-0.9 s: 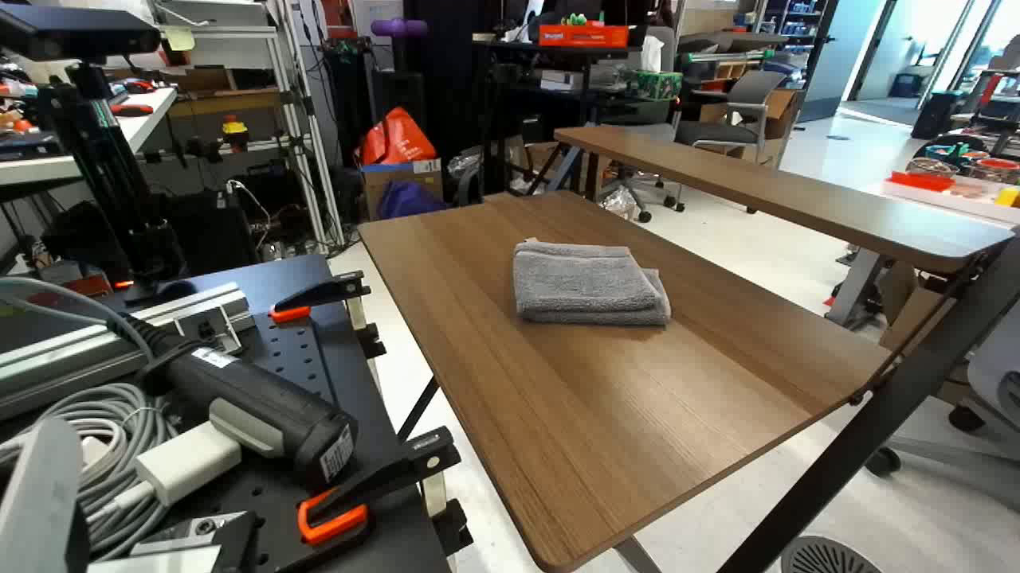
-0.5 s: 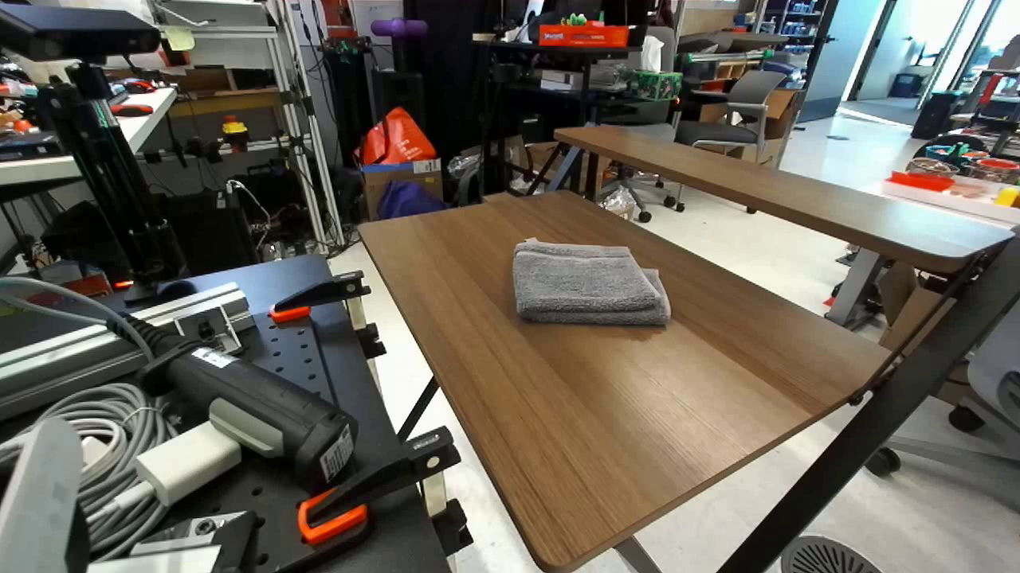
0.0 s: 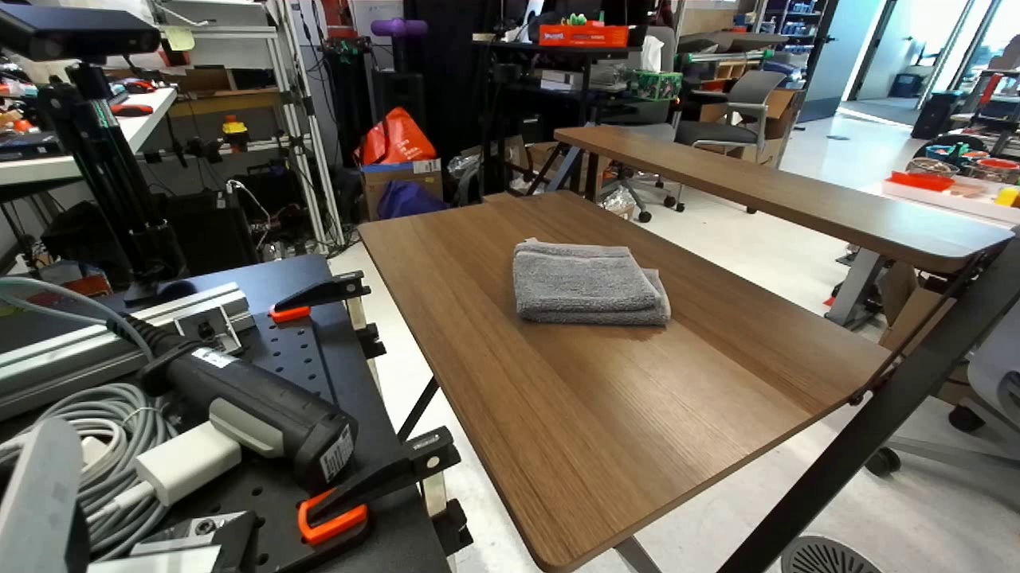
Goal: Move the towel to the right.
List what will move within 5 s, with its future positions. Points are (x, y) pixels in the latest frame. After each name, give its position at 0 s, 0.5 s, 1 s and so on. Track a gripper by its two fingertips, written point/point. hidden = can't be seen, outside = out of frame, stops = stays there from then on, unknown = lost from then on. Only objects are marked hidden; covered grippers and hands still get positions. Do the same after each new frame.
folded gray towel: (590, 285) (590, 285) (590, 285) (590, 285) (590, 285) (590, 285) (590, 285) (590, 285) (599, 294) (614, 314) (626, 347)
gripper: outside outside outside (495, 89)/(454, 77) (547, 172)/(508, 152) (562, 220)/(526, 197) (566, 252)/(531, 227) (572, 278)/(536, 251) (582, 295)/(547, 267) (597, 317)/(561, 284) (605, 350)/(570, 308)

